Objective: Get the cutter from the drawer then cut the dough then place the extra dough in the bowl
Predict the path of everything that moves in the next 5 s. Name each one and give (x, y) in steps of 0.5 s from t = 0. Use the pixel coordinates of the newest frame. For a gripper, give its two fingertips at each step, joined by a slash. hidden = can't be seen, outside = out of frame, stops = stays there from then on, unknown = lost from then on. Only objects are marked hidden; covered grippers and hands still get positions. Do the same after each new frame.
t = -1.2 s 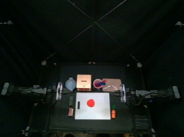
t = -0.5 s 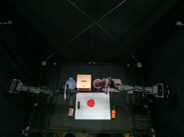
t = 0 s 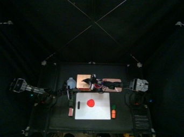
left gripper: (81, 91)/(81, 91) (82, 91)/(82, 91) (84, 92)/(84, 92) (85, 92)/(85, 92) (85, 91)/(85, 92) (84, 90)/(86, 91) (84, 90)/(85, 91) (84, 90)/(85, 90) (84, 90)/(84, 90) (84, 90)/(84, 90) (85, 91)/(85, 92)

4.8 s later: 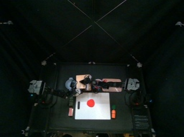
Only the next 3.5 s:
wooden drawer with red front: (84, 85) (84, 86) (84, 89) (84, 90) (84, 91) stops
left gripper: (85, 90)/(85, 91) (85, 92)/(86, 93) (85, 95)/(85, 96) (85, 97)/(86, 98) (85, 98)/(86, 99) stops

